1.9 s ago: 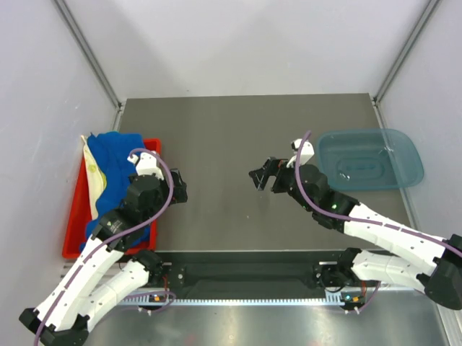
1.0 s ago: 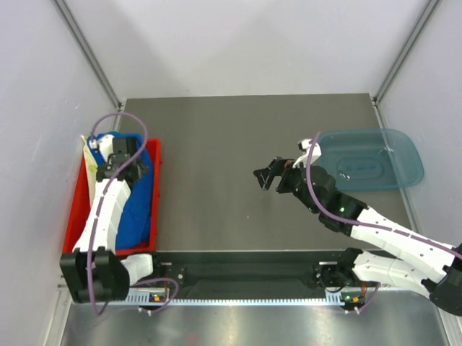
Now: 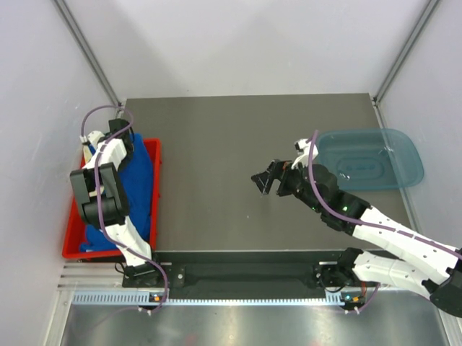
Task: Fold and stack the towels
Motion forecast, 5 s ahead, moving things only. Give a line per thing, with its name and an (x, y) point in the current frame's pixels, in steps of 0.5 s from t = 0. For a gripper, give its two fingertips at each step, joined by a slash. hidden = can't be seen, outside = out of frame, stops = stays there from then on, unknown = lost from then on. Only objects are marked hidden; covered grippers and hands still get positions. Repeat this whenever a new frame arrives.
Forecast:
blue towel: (123, 190) (123, 190) (124, 190) (140, 197) (187, 200) (212, 207) (223, 221) (224, 225) stops
robot's left gripper: (109, 179)/(118, 168) (115, 171)/(115, 171) (116, 156)/(116, 156) (171, 147)/(171, 147) (244, 149)/(244, 149) (247, 200)/(247, 200) (261, 248)/(264, 249) (259, 235)/(272, 243) (230, 180)/(243, 178) (258, 171)/(270, 173) (265, 176)/(275, 179)
robot's right gripper: (253, 175)/(275, 173) (253, 174)/(274, 171) (253, 173)/(275, 171) (264, 167)/(288, 167) (291, 161)/(316, 167) (302, 161)/(328, 169) (287, 173)/(313, 179) (286, 185)/(306, 188) (274, 196)/(284, 197) (266, 202)/(273, 203) (267, 205)/(272, 205)

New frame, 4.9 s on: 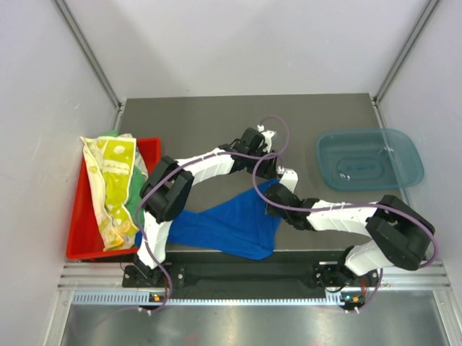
blue towel: (222, 225) (221, 225) (227, 225) (230, 225) (231, 226) (230, 222) (228, 216) stops
robot's left gripper: (265, 174)/(276, 177) (265, 178)/(275, 183) (265, 177)/(276, 183) (268, 177)/(278, 185) (279, 182)/(288, 192) (284, 187)/(284, 187) (258, 163)/(258, 163) (255, 161)/(255, 161) (255, 161)/(255, 161) (255, 161)/(255, 161) (249, 160)/(249, 160)
robot's right gripper: (267, 205)/(272, 205) (271, 198)/(271, 198) (289, 203)/(289, 203) (301, 217)/(301, 217) (302, 220)/(303, 220) (302, 219)/(303, 220) (303, 206)/(306, 206) (287, 198)/(296, 200) (283, 195)/(293, 197) (282, 190)/(285, 191) (289, 196)/(290, 196)

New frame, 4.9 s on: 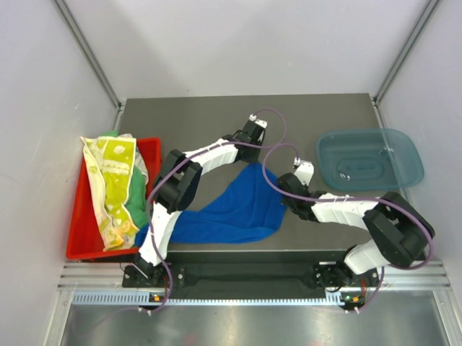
blue towel: (227, 213) (227, 211) (225, 204) (239, 170) (260, 131) (273, 122) (276, 122) (273, 129) (266, 132) (250, 128) (250, 138)
robot's left gripper: (251, 160)/(251, 160) (241, 158)/(241, 158) (229, 161)/(229, 161) (229, 106)/(229, 106) (222, 73)/(222, 73) (217, 62)/(217, 62) (208, 53)/(208, 53) (192, 48)/(192, 48) (199, 30)/(199, 30) (198, 35)/(198, 35) (207, 60)/(207, 60)
robot's right gripper: (287, 194)/(288, 194) (293, 198)/(293, 198) (292, 178)/(292, 178) (303, 111)/(303, 111) (336, 58)/(337, 58) (342, 53)/(343, 53) (377, 48)/(377, 47) (399, 54)/(399, 54) (335, 40)/(335, 40) (298, 41)/(298, 41) (291, 54)/(291, 54)

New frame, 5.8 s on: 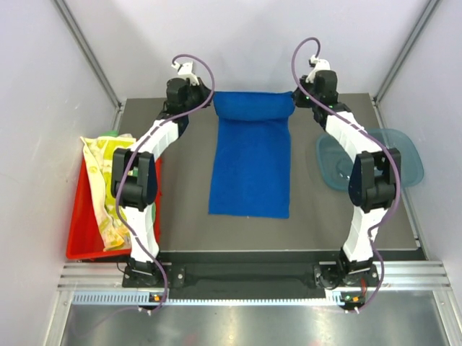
blue towel: (251, 154) (251, 161) (251, 165) (251, 169) (251, 173) stops
robot's left gripper: (213, 92)/(213, 92) (212, 105)/(212, 105) (210, 118)/(210, 118) (208, 130)/(208, 130) (208, 140)/(208, 140) (215, 168)/(215, 168) (212, 175)/(212, 175) (210, 179)/(210, 179) (211, 189)/(211, 189) (210, 184)/(210, 184) (209, 183)/(209, 183)
robot's right gripper: (292, 95)/(293, 96) (295, 115)/(295, 115) (295, 126)/(295, 126) (291, 141)/(291, 141) (294, 148)/(294, 148) (291, 168)/(291, 168) (290, 180)/(290, 180) (288, 183)/(288, 183) (285, 193)/(286, 193) (287, 185)/(287, 185) (289, 184)/(289, 184)

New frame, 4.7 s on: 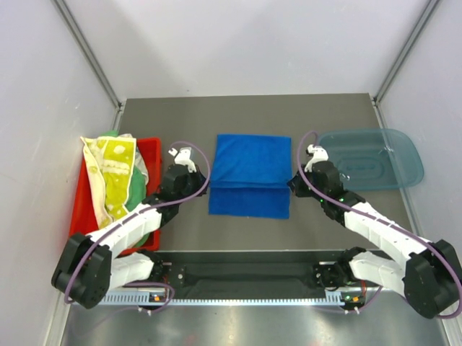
robot's left gripper: (209, 181)/(209, 181) (209, 184)/(209, 184) (213, 198)/(213, 198) (206, 200)/(211, 200) (213, 198)/(218, 198) (214, 206)/(218, 206) (213, 206)/(218, 206) (213, 206)/(216, 206) (211, 207)/(213, 206) (209, 185)/(214, 184) (209, 148)/(219, 147)
robot's right gripper: (288, 183)/(288, 183) (288, 185)/(288, 185) (286, 200)/(286, 200) (286, 199)/(291, 199) (285, 201)/(291, 201) (286, 208)/(294, 209) (283, 209)/(291, 210) (287, 211)/(287, 211) (289, 213)/(290, 213) (287, 213)/(297, 214) (287, 162)/(300, 164)

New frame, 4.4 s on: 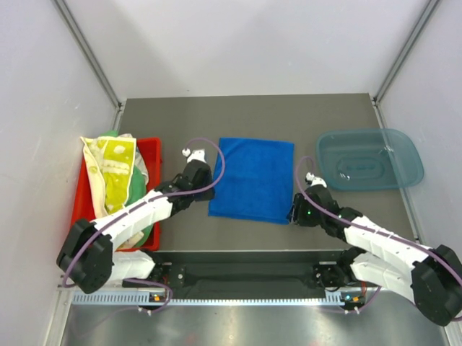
robot's left gripper: (209, 192)/(214, 191) (207, 150)/(217, 149) (218, 141)/(226, 140) (222, 139)/(224, 139) (219, 134)/(223, 134) (217, 135)/(226, 134) (217, 138)/(228, 138) (218, 140)/(226, 140) (220, 139)/(224, 139) (218, 137)/(220, 137) (217, 136)/(218, 136)
robot's right gripper: (287, 217)/(296, 217) (286, 167)/(299, 169) (282, 146)/(294, 147) (281, 152)/(292, 153) (282, 148)/(293, 149) (282, 147)/(293, 147) (283, 146)/(296, 147) (287, 148)/(298, 149) (288, 146)/(294, 147) (284, 142)/(289, 143) (282, 141)/(290, 142)

